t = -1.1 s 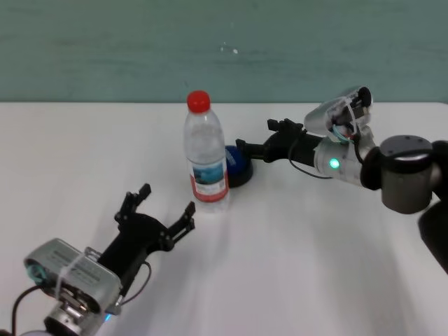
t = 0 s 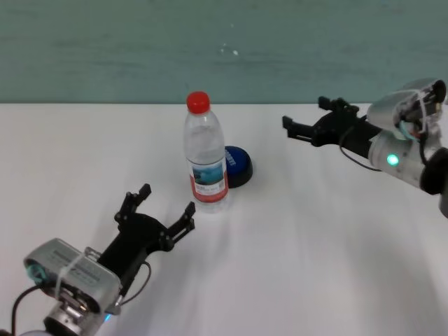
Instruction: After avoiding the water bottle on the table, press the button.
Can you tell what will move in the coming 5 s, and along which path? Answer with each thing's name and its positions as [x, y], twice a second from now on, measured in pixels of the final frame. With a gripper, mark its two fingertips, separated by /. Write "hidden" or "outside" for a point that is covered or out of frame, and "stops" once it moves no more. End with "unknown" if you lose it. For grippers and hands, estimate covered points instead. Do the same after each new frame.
robot's right gripper: [283, 113]/[318, 96] [317, 104]/[357, 86] [338, 112]/[380, 94] [332, 137]/[375, 118] [310, 168]/[352, 149] [293, 196]/[333, 173] [293, 207]/[332, 182] [293, 205]/[332, 181] [282, 200]/[320, 177] [278, 202]/[313, 181] [283, 204]/[318, 185]

